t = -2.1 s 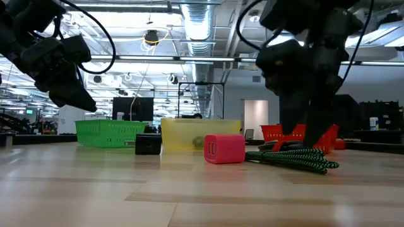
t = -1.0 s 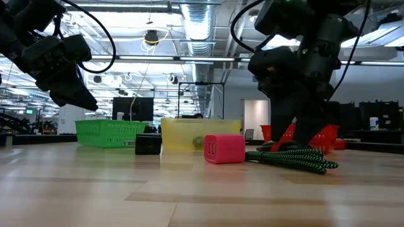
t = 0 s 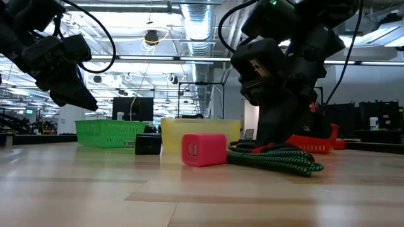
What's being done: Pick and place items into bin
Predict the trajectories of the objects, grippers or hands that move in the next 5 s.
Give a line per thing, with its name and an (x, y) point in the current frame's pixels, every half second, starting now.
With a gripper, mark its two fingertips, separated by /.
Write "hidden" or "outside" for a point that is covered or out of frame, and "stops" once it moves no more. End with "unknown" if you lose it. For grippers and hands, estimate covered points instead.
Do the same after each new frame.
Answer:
black coiled cable with red strap: (262, 148) (244, 118) (218, 84) (213, 88) (215, 137) stops
robot's right gripper: (272, 166)/(275, 168) (265, 141)/(266, 142) (220, 82)/(221, 83) (213, 80)/(215, 82) (205, 70)/(212, 79) (221, 76)/(226, 87) (251, 109)/(257, 121) (252, 124)/(260, 139) (252, 144)/(261, 162) (251, 153)/(261, 170) (251, 163)/(260, 175)

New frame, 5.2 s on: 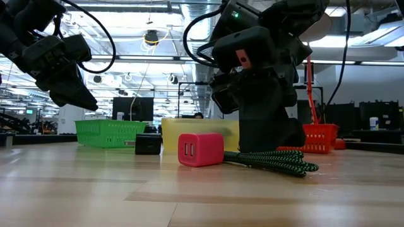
green and black braided cable: (271, 161) (258, 151) (245, 141) (232, 133) (224, 136) (217, 138) stops
robot's left gripper: (98, 108)/(97, 103) (98, 108)/(97, 104) (98, 108)/(97, 104) (98, 108)/(97, 104) (98, 108)/(97, 104) (98, 108)/(97, 104) (98, 108)/(97, 104) (98, 108)/(97, 104) (98, 108)/(97, 104) (108, 99)/(109, 95) (141, 75)/(141, 68)
robot's right gripper: (252, 165)/(261, 176) (252, 175)/(262, 183) (252, 178)/(253, 179) (233, 123)/(234, 123) (209, 80)/(210, 80) (209, 82)/(214, 85) (209, 86)/(215, 88) (268, 88)/(273, 87) (311, 70)/(312, 67) (313, 69)/(314, 67) (319, 77)/(319, 74)

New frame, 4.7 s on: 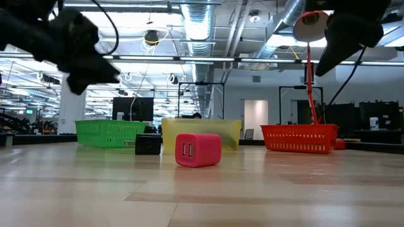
robot's left gripper: (121, 80)/(121, 73) (149, 88)/(150, 83) (148, 101)/(146, 97) (144, 117)/(146, 116) (151, 119)/(153, 115) (158, 118)/(164, 115) (157, 117)/(161, 115) (153, 117)/(154, 115) (147, 135)/(146, 135) (150, 137)/(149, 136) (150, 137)/(149, 136)

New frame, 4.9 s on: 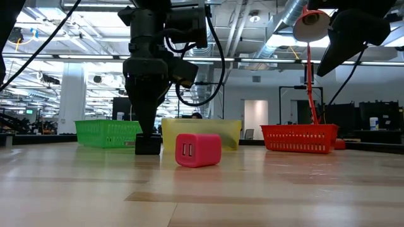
black wall charger: (147, 144) (147, 144) (147, 144) (146, 144) (143, 134) (136, 114) (128, 99) (125, 105) stops
robot's left gripper: (150, 137)/(149, 136) (144, 153)/(142, 154) (145, 154)/(143, 154) (147, 154)/(145, 154) (142, 149)/(141, 149) (131, 109)/(128, 113) (125, 95)/(120, 102) (124, 96)/(119, 103) (124, 96)/(119, 103) (125, 94)/(121, 102) (126, 94)/(122, 102)

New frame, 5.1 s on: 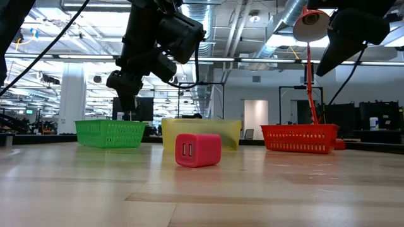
black wall charger: (128, 103) (128, 103) (106, 100) (102, 106) (109, 114) (113, 129) (113, 137) stops
robot's left gripper: (126, 94)/(122, 102) (127, 93)/(123, 101) (106, 88)/(100, 95) (102, 101)/(95, 109) (113, 105)/(107, 113) (114, 104)/(107, 114) (110, 103)/(99, 113) (145, 88)/(142, 87) (172, 66)/(180, 49) (183, 89)/(195, 72) (186, 95)/(201, 80)
robot's right gripper: (318, 75)/(319, 72) (318, 75)/(318, 72) (318, 75)/(318, 72) (307, 75)/(308, 73) (307, 75)/(308, 73) (307, 75)/(308, 73) (306, 74)/(307, 72) (303, 73)/(304, 71) (310, 76)/(311, 73) (320, 75)/(321, 71) (327, 73)/(328, 70)

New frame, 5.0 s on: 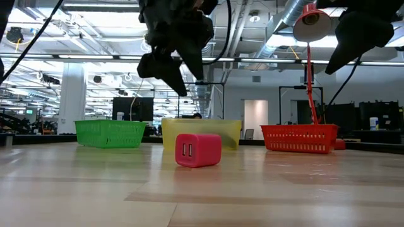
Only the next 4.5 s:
robot's left gripper: (186, 95)/(201, 80) (187, 88)/(204, 70) (189, 106)/(207, 91) (187, 113)/(205, 101) (184, 119)/(202, 107) (190, 122)/(212, 107) (193, 122)/(215, 109) stops
robot's right gripper: (327, 73)/(328, 70) (330, 71)/(331, 68) (330, 71)/(331, 68) (329, 71)/(330, 68) (350, 80)/(350, 78) (361, 83)/(359, 82) stops

